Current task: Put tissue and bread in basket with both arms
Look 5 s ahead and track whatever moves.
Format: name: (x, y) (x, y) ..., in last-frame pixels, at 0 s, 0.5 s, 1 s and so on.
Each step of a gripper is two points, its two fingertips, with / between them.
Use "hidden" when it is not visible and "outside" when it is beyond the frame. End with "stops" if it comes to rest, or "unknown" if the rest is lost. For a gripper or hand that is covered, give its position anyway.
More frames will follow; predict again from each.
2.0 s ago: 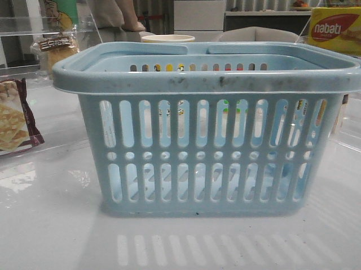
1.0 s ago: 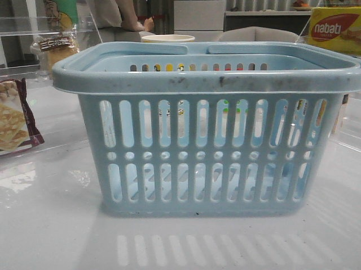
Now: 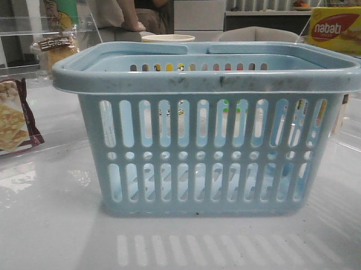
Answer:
black tissue pack: hidden hidden hidden hidden hidden hidden hidden (227, 55) (238, 83) (256, 130) (275, 177)
robot's right gripper: outside outside outside outside outside outside outside (259, 36)/(279, 34) (235, 49)/(271, 48) (353, 13)/outside outside

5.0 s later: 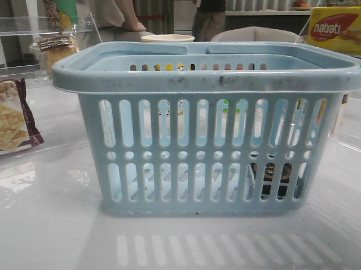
bread in clear wrapper: (57, 55) (57, 55) (57, 55) (57, 54) (56, 53) hidden (141, 8) (186, 109) (198, 153) (197, 157) (197, 157)
robot's left gripper: outside outside (16, 19)/(59, 24) (30, 40)/(66, 43) (46, 55)/(63, 56) outside outside (183, 47)/(209, 48) (141, 10)/(172, 9) outside/(27, 23) outside

